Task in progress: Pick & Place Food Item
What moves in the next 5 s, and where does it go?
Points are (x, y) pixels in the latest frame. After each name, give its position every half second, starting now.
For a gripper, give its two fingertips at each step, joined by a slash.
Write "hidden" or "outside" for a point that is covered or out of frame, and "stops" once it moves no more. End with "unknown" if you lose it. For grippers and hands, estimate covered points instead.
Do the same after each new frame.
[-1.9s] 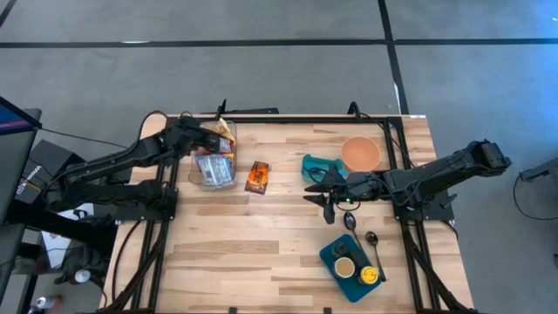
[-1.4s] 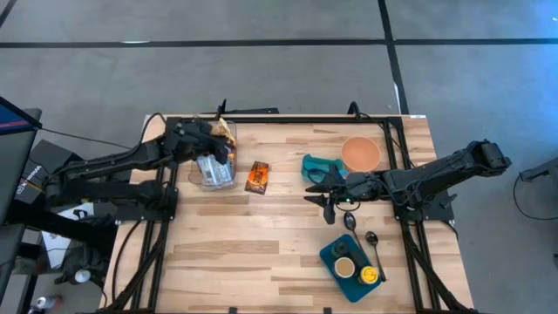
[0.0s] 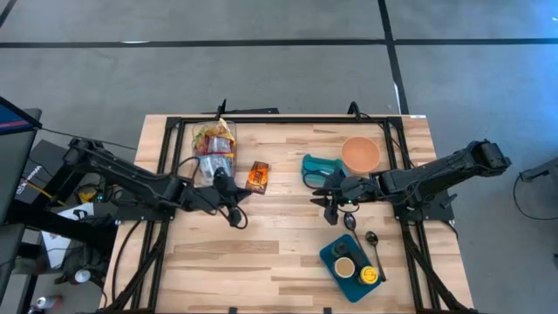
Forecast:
teal tray: (350, 268) (350, 268) (350, 268) (350, 268) (350, 268) (350, 268) (350, 268) (345, 270) (339, 270) stops
tan-topped cup: (344, 267) (344, 267) (344, 267) (344, 267) (344, 267) (344, 267) (344, 267) (338, 268) (332, 269) stops
yellow-lidded jar: (368, 275) (368, 275) (368, 275) (368, 275) (368, 275) (368, 275) (368, 275) (362, 277) (356, 277) stops
dark-lidded jar: (340, 249) (340, 249) (340, 249) (340, 249) (340, 249) (340, 249) (340, 249) (335, 250) (329, 251) stops
robot's right gripper: (311, 200)/(312, 194) (311, 200)/(313, 194) (326, 209)/(329, 205) (350, 223)/(353, 220) (375, 227)/(378, 226) (376, 247)/(379, 246) (369, 260)/(370, 260) (362, 262)/(362, 262) (353, 258)/(353, 258) (363, 252)/(363, 252) (378, 248)/(378, 248)

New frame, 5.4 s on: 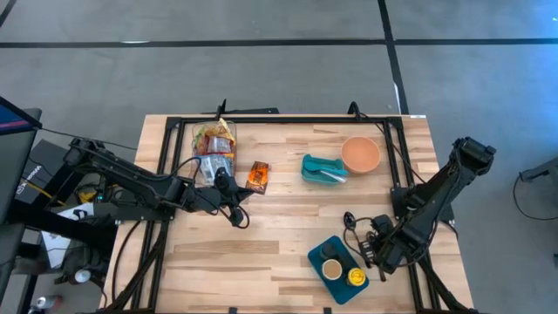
robot's right gripper: (376, 249)/(380, 248) (377, 246)/(382, 245) (375, 249)/(381, 248) (374, 250)/(380, 248) (374, 250)/(380, 248) (374, 250)/(380, 248) (374, 248)/(380, 247) (376, 248)/(379, 248) (377, 248)/(378, 248) (385, 240)/(386, 240) (367, 220)/(368, 219)

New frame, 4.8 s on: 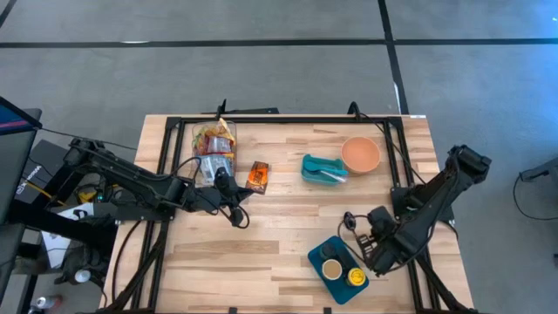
robot's right gripper: (379, 230)/(380, 230) (350, 199)/(350, 199) (335, 164)/(336, 163) (325, 158)/(325, 158) (325, 166)/(325, 165) (320, 164)/(321, 163) (319, 168)/(320, 168) stops

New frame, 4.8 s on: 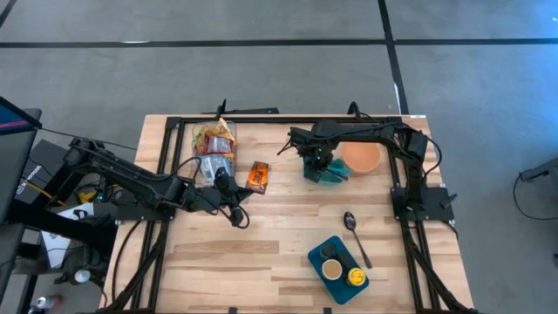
robot's right gripper: (321, 168)/(322, 168) (320, 169)/(321, 167) (320, 169)/(322, 166) (318, 167)/(319, 164) (316, 173)/(317, 170) (315, 171)/(315, 171) (335, 188)/(335, 188) (355, 207)/(355, 206) (368, 223)/(368, 223) (362, 231)/(363, 231) (359, 233)/(363, 231)

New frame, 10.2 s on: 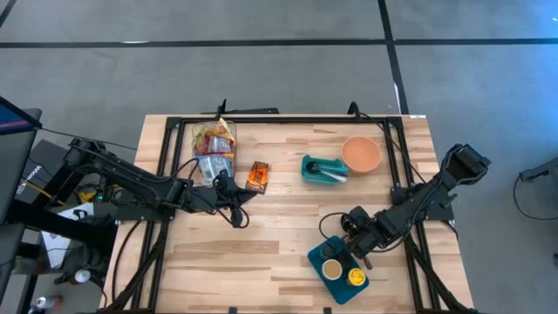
large dark spoon: (356, 240) (360, 233) (361, 231) (362, 229) (362, 229) (362, 229) (363, 227) (362, 222) (356, 210) (345, 195) (334, 180)
robot's right gripper: (353, 234)/(357, 232) (359, 227)/(363, 224) (359, 224)/(363, 222) (358, 229)/(362, 226) (360, 231)/(364, 228) (361, 231)/(364, 230) (363, 230)/(363, 230) (363, 225)/(363, 224) (355, 206)/(356, 206) (339, 184)/(339, 184) (338, 175)/(338, 175)

